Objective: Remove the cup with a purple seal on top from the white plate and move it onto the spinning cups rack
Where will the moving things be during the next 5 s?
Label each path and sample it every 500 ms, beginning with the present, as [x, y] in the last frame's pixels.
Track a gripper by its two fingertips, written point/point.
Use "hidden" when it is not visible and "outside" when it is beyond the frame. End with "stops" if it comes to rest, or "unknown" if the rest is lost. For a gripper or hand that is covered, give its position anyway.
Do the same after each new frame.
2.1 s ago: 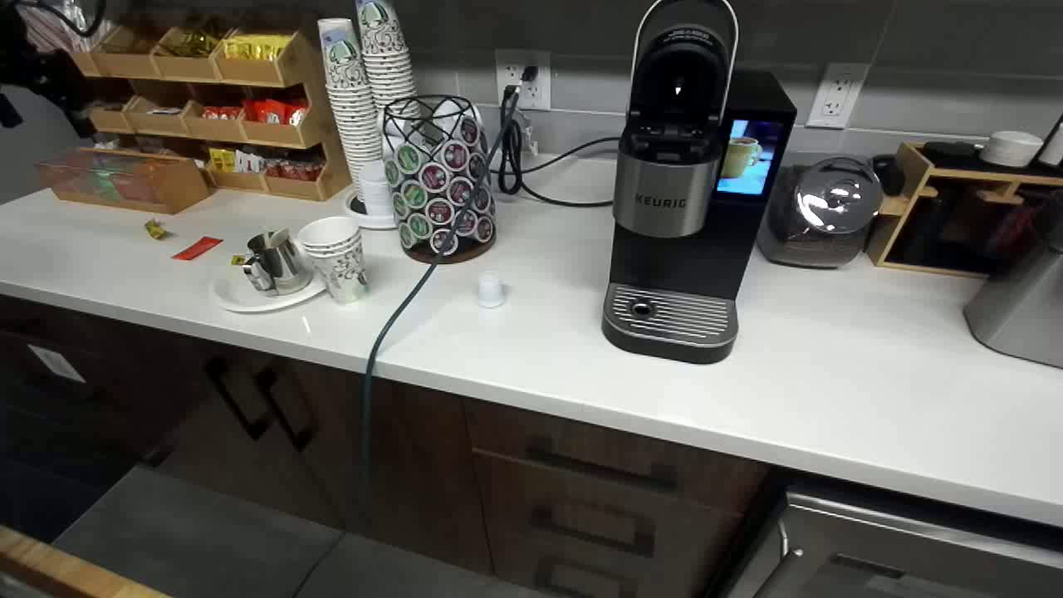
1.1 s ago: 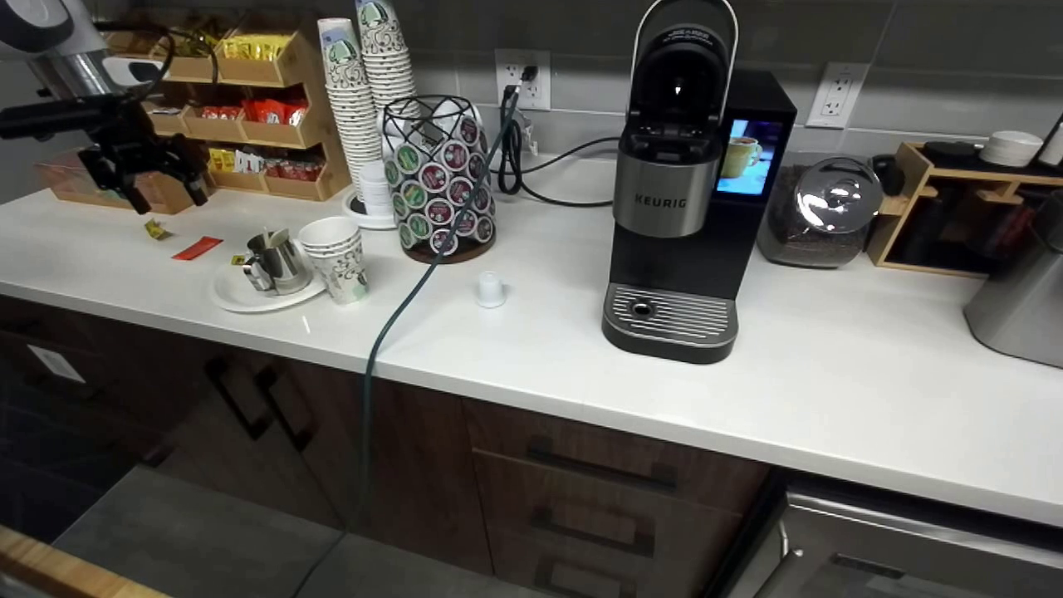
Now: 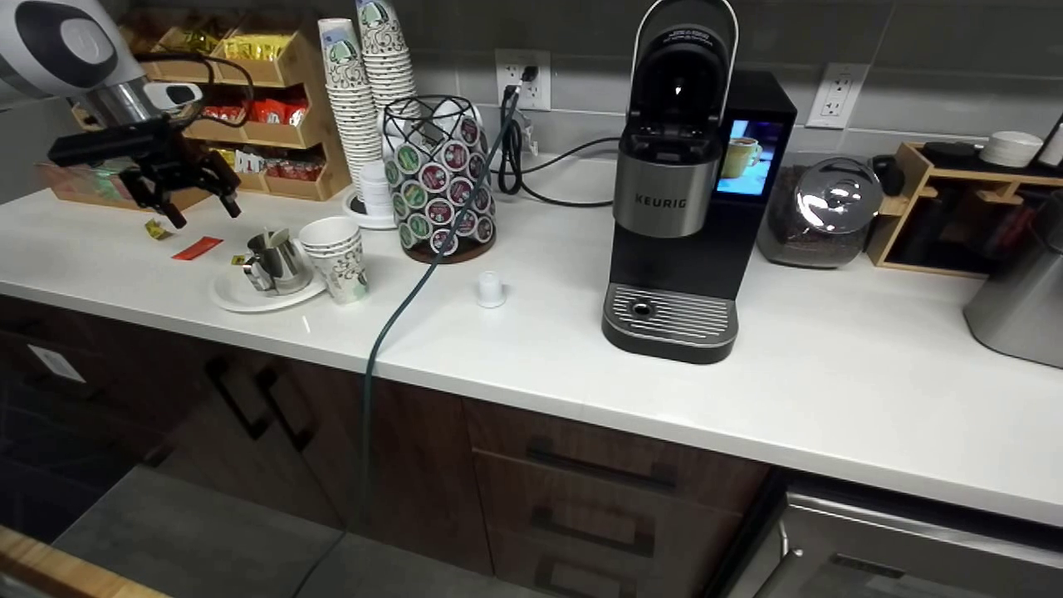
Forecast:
gripper: [236, 215]/[185, 226] [252, 235]/[200, 244] [262, 239]/[211, 249] [256, 248]/[220, 251] [260, 244]/[242, 246] [250, 250]/[226, 255] [252, 255]/[241, 257] [256, 257]/[238, 260] [245, 258]/[239, 259] stops

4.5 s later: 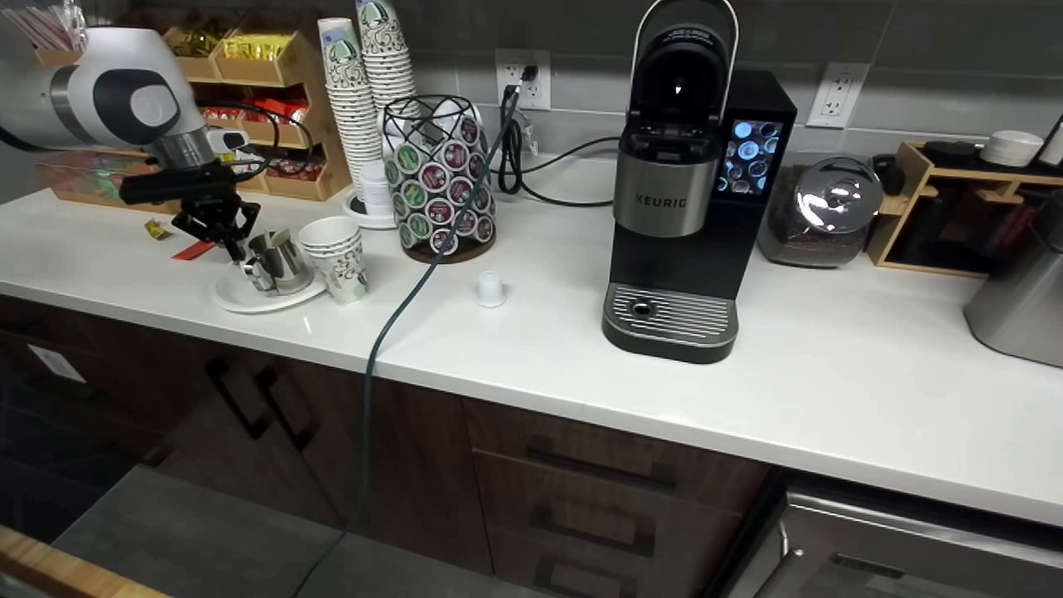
white coffee pod with purple seal: [251, 266] [251, 265] [251, 264] [251, 264] [251, 264] [251, 262] [238, 238] [198, 209] [191, 190] [215, 186] [262, 180]
gripper: [242, 258]/[238, 259] [241, 257]/[240, 257] [244, 246]/[231, 248] [256, 245]/[213, 252] [254, 253]/[217, 259] [242, 257]/[236, 258] [238, 237]/[237, 237] [171, 195]/[170, 195] [176, 170]/[175, 170] [191, 172]/[190, 172] [257, 165]/[256, 165]

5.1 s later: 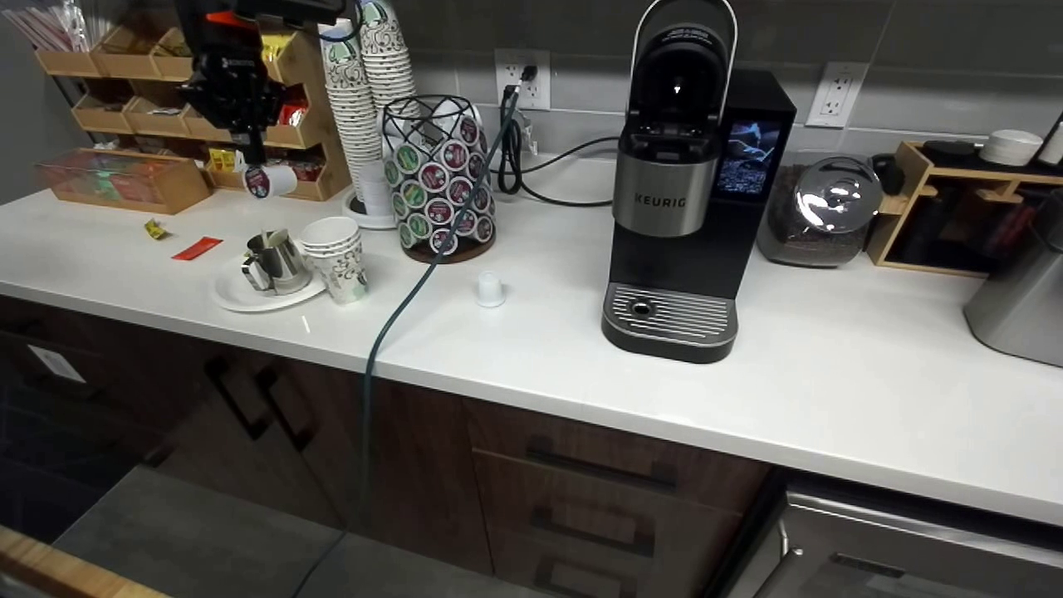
white coffee pod with purple seal: [269, 179] [268, 179] [289, 166] [313, 152] [341, 155] [384, 148] [405, 146] [410, 144] [415, 143] stops
gripper: [259, 165]/[258, 165] [257, 164]/[256, 164] [286, 139]/[286, 139] [315, 130]/[315, 130] [335, 138]/[335, 138] [381, 131]/[381, 131] [397, 131]/[397, 131] [401, 128]/[401, 128] [405, 134]/[405, 134] [413, 127]/[413, 128] [416, 132]/[416, 133]

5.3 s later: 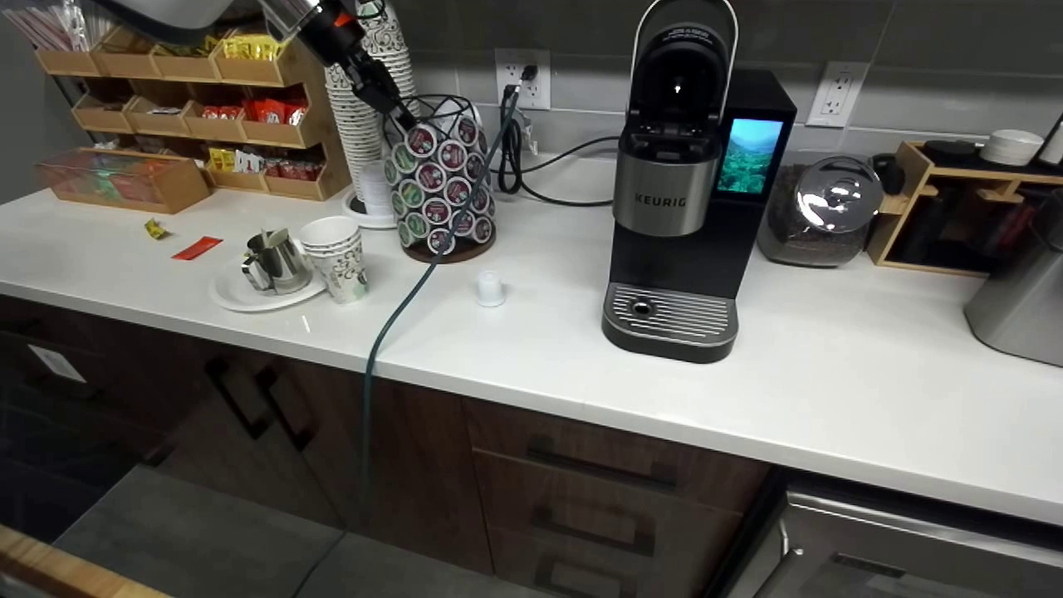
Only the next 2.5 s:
gripper: [413, 127]/[413, 127] [413, 126]/[413, 126] [416, 119]/[415, 125] [413, 102]/[407, 119] [380, 98]/[376, 116] [283, 82]/[291, 105]

